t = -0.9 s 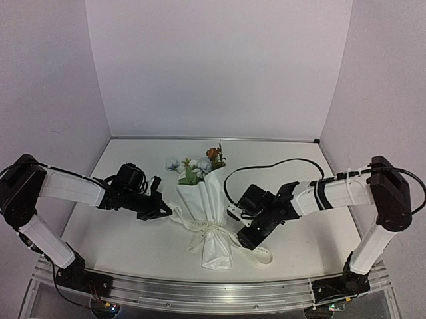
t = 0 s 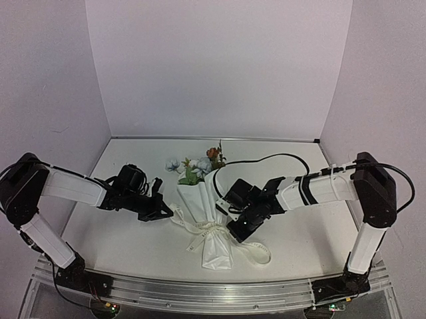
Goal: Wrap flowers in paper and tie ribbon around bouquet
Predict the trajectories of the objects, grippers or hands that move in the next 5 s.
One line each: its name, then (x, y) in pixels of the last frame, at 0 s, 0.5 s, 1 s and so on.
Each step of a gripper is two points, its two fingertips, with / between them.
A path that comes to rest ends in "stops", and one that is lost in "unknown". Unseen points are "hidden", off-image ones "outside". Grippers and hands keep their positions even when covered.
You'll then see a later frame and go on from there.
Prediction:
flower bouquet in white paper: (207, 205) (207, 205) (211, 205) (213, 204) (213, 204) (211, 204) (198, 201) (192, 200) stops
cream printed ribbon: (218, 235) (222, 236) (227, 237) (234, 237) (235, 238) (233, 237) (213, 234) (205, 233) stops
left gripper: (173, 213)/(172, 215) (179, 211)/(177, 214) (181, 215)/(173, 220) (191, 214)/(182, 224) (198, 219)/(193, 227) (201, 221)/(199, 228) (178, 208)/(177, 212) (167, 208)/(166, 210) (170, 213)/(168, 216) stops
right gripper: (228, 228)/(232, 235) (241, 230)/(243, 234) (249, 227)/(251, 231) (261, 229)/(264, 233) (263, 229)/(266, 233) (263, 230)/(266, 234) (247, 230)/(250, 233) (242, 223)/(244, 227) (239, 222)/(246, 237) (231, 234)/(237, 247) (225, 231)/(231, 245)

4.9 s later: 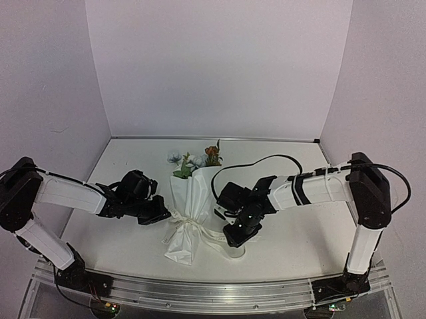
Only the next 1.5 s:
left gripper: (171, 213)/(170, 216) (168, 217)/(166, 219) (165, 220)/(163, 222) (162, 222)/(161, 224)
right gripper: (224, 231)/(230, 246) (231, 229)/(236, 239) (238, 226)/(241, 233) (243, 225)/(245, 229)

